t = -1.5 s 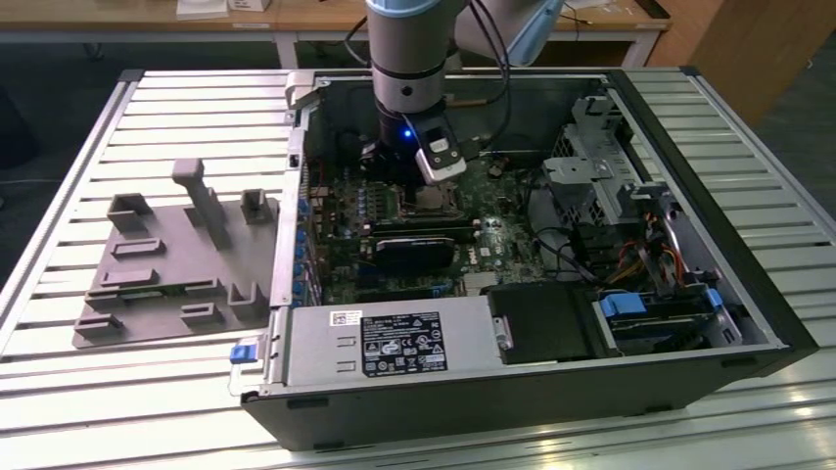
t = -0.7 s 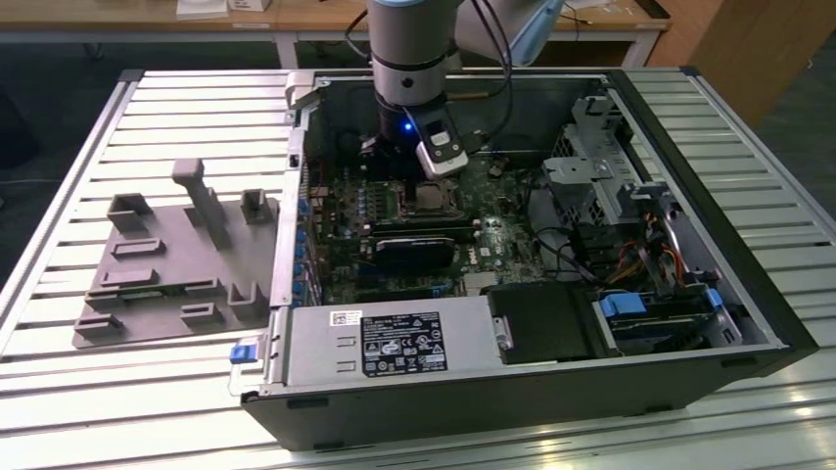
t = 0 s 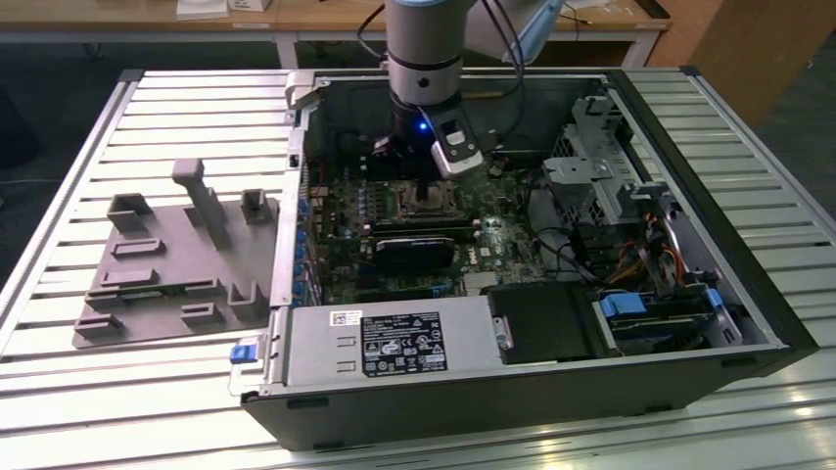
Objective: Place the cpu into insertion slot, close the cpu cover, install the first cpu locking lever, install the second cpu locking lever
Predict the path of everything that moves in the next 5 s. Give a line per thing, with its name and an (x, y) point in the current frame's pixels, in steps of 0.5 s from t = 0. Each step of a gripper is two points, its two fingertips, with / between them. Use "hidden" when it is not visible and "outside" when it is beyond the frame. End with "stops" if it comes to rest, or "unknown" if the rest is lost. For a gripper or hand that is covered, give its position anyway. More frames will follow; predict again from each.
gripper: (424, 200)/(424, 200) (427, 199)/(426, 199) (427, 194)/(427, 194) (428, 187)/(427, 187) (430, 186)/(429, 186) (431, 185)/(431, 185) (432, 184)/(431, 184) (432, 184)/(431, 184) (432, 184)/(431, 184) (428, 184)/(428, 184) (421, 185)/(421, 185)

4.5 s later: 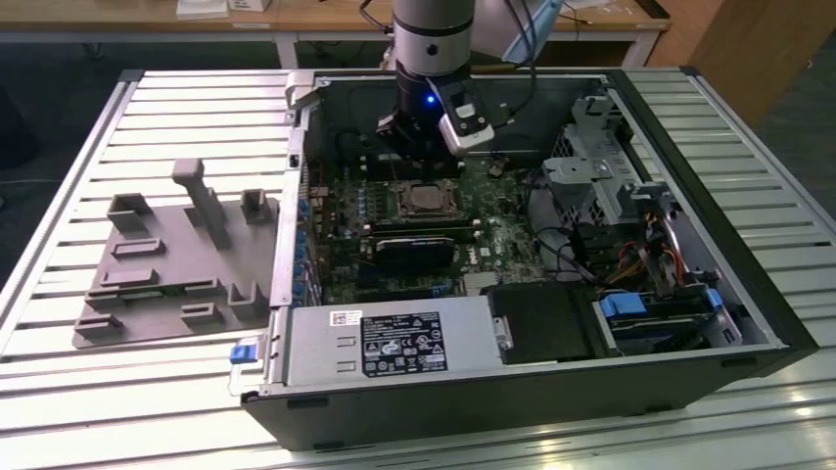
gripper: (428, 184)/(428, 184) (421, 185)/(421, 185) (411, 185)/(411, 185) (401, 186)/(401, 186) (393, 186)/(393, 186) (387, 186)/(387, 186) (383, 179)/(383, 179) (380, 169)/(380, 169) (378, 162)/(378, 162) (379, 162)/(379, 162) (388, 161)/(387, 161)

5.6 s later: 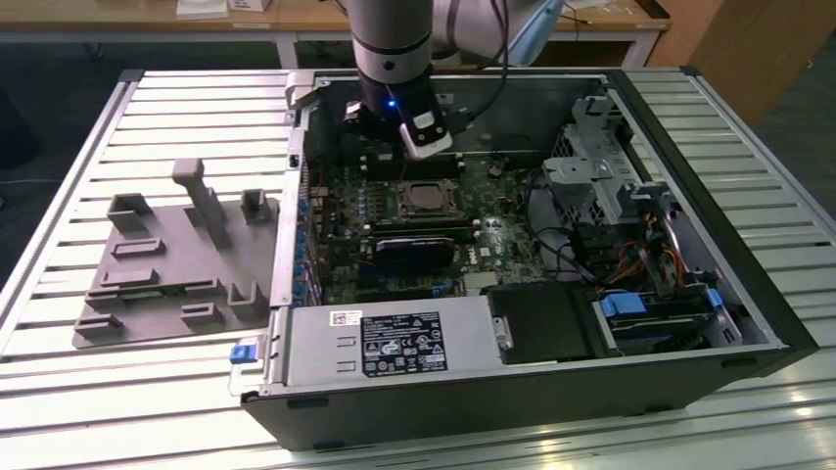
gripper: (401, 161)/(400, 161) (405, 161)/(405, 161) (406, 161)/(405, 161) (409, 161)/(409, 161) (413, 162)/(413, 162) (416, 165)/(416, 165) (418, 169)/(418, 169) (420, 172)/(420, 172) (423, 174)/(423, 174) stops

